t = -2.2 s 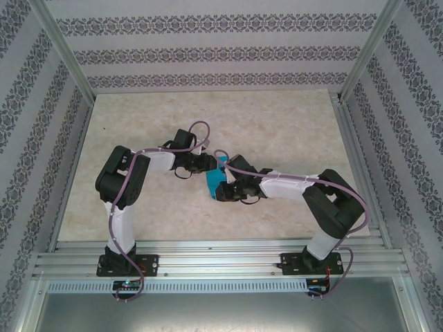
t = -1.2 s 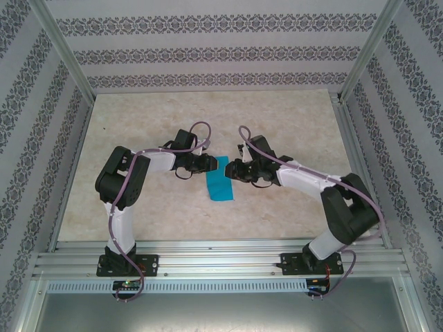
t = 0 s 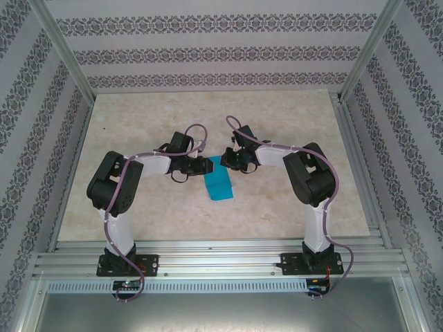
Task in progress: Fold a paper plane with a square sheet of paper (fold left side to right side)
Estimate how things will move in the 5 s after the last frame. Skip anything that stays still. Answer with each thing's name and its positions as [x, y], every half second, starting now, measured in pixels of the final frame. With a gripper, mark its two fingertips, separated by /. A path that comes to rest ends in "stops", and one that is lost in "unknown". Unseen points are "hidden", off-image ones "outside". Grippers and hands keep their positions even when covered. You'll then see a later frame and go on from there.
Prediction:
robot's left gripper: [208, 171]/[213, 170] [212, 178]/[216, 177] [212, 183]/[217, 182] [212, 183]/[217, 183] [213, 184]/[217, 184] [214, 187]/[218, 187] [215, 195]/[220, 196] [216, 202]/[220, 203] [213, 206]/[217, 207] [215, 187]/[219, 188] [213, 190]/[218, 191]
robot's right gripper: [222, 165]/[224, 166] [222, 165]/[224, 166] [222, 165]/[224, 166] [212, 166]/[214, 166] stops

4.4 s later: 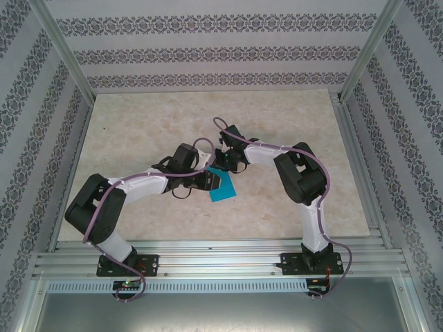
robot's left gripper: [216, 183]/[220, 184] [214, 190]/[218, 190] [212, 191]/[217, 192] [213, 198]/[218, 200] [214, 202]/[218, 204] [211, 205]/[217, 207] [206, 169]/[211, 168] [209, 173]/[213, 172] [207, 176]/[210, 175] stops
robot's right gripper: [212, 167]/[214, 168] [213, 167]/[215, 168] [213, 167]/[215, 168] [213, 167]/[215, 168] [213, 167]/[215, 168] [212, 166]/[216, 167] [223, 158]/[233, 160] [223, 174]/[233, 176] [223, 180]/[233, 181] [224, 181]/[233, 183] [222, 181]/[230, 183]

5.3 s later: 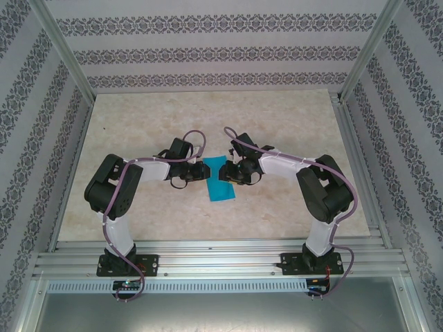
robot's left gripper: [207, 176]/[210, 176] [207, 176]/[210, 176] [202, 171]/[209, 170] [215, 188]/[225, 194] [223, 189]/[234, 196] [226, 190]/[229, 192] [225, 189]/[226, 189] [215, 183]/[215, 183] [211, 183]/[212, 184] stops
robot's right gripper: [221, 180]/[228, 182] [219, 173]/[227, 176] [223, 180]/[227, 183] [224, 182]/[227, 183] [225, 181]/[226, 182] [225, 182]/[226, 182] [225, 177]/[232, 180] [231, 179]/[236, 181] [225, 191]/[227, 192] stops

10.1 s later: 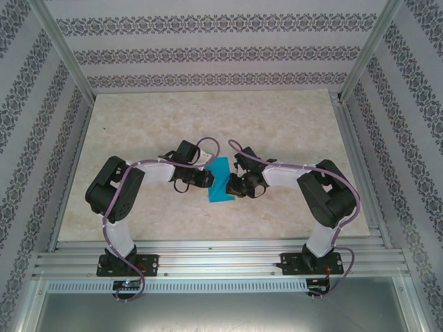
robot's left gripper: [212, 183]/[213, 183] [212, 184]/[213, 184] [212, 184]/[213, 184] [214, 184]/[215, 184] [215, 183]/[216, 184] [214, 182]/[218, 183] [211, 185]/[214, 186] [220, 191]/[222, 191] [219, 196]/[221, 196] stops
robot's right gripper: [227, 194]/[229, 194] [227, 193]/[229, 194] [221, 182]/[223, 183] [218, 184]/[219, 184] [220, 186]/[222, 187] [221, 187]/[223, 188] [221, 187]/[223, 188] [221, 187]/[223, 188] [221, 187]/[223, 188] [222, 186]/[223, 186] [219, 185]/[220, 185]

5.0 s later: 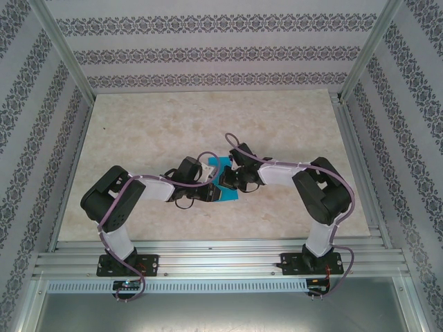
blue paper sheet: [223, 178] [226, 174] [230, 170] stops
robot's left gripper: [219, 196]/[221, 197] [219, 197]/[221, 197] [218, 196]/[220, 197] [225, 187]/[226, 187] [223, 189]/[225, 189] stops
robot's right gripper: [219, 185]/[220, 185] [222, 184]/[223, 185] [229, 176]/[230, 177] [227, 179]/[228, 179] [226, 180]/[227, 180] [226, 180]/[227, 180] [229, 178]/[230, 179] [233, 171]/[234, 171] [240, 161]/[241, 161] [226, 177]/[227, 177] [228, 177]/[229, 177]

